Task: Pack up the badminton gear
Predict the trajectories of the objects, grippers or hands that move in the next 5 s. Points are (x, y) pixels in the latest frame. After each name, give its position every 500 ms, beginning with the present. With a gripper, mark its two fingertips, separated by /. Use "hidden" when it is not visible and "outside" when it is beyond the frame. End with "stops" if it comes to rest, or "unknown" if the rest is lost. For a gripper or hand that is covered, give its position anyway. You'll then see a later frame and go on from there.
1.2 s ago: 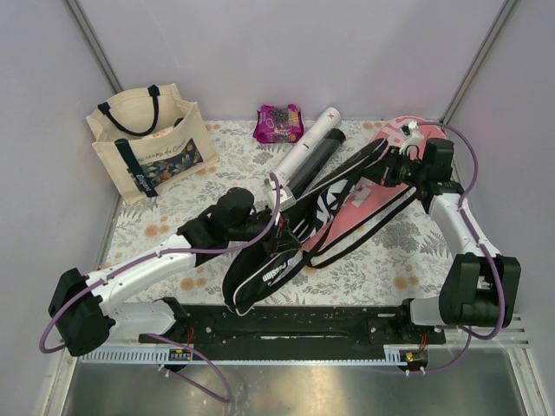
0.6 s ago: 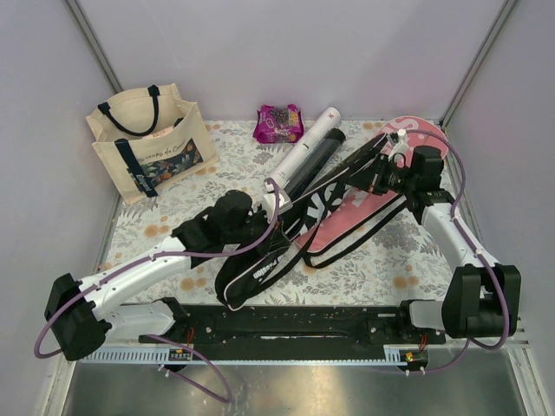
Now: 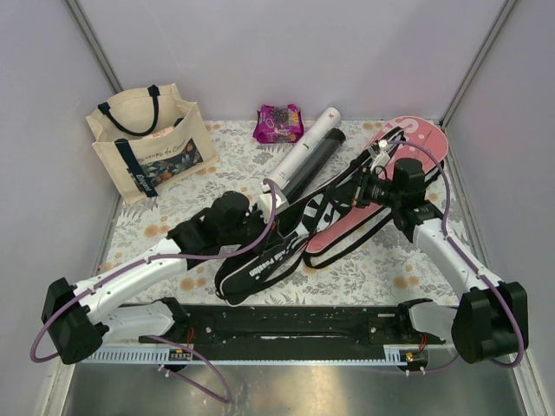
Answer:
black racket bag: (310, 217) (313, 223) (319, 220) (319, 222) (328, 219) (343, 204) (340, 202) (349, 196) (351, 194) (350, 198) (351, 203)
robot's left gripper: (284, 239)/(284, 239) (256, 222)/(271, 240) (254, 248)/(266, 268) (260, 259)/(267, 270) (267, 262)/(268, 263) (277, 253)/(277, 253) (279, 225)/(291, 237) (247, 235)/(258, 255) (237, 236)/(251, 260) (232, 220)/(248, 244) (237, 219)/(249, 243)
robot's right gripper: (327, 194)/(327, 194) (326, 201)/(326, 201) (335, 197)/(335, 197) (338, 195)/(338, 195) (333, 204)/(333, 204) (311, 226)/(311, 226) (296, 236)/(296, 236) (311, 211)/(311, 211) (324, 197)/(324, 197) (325, 202)/(325, 202) (325, 208)/(325, 208)

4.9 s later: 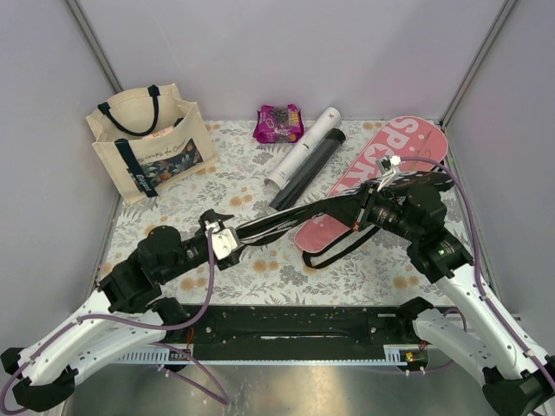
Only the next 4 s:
black racket bag: (350, 203) (353, 204) (358, 201) (361, 198) (365, 183) (375, 175) (365, 193) (361, 198) (361, 198)
robot's left gripper: (235, 217)/(248, 243) (250, 228)/(254, 238) (261, 225)/(265, 235) (261, 225)/(266, 235) (269, 223)/(276, 229) (292, 246)/(301, 248) (276, 254)/(301, 262) (252, 210)/(283, 227) (221, 209)/(252, 222)
robot's right gripper: (325, 208)/(325, 208) (320, 209)/(320, 209) (283, 225)/(283, 225) (259, 233)/(259, 233) (281, 226)/(301, 216) (313, 212)/(337, 203) (330, 203)/(358, 198) (326, 217)/(356, 214) (341, 220)/(369, 219)

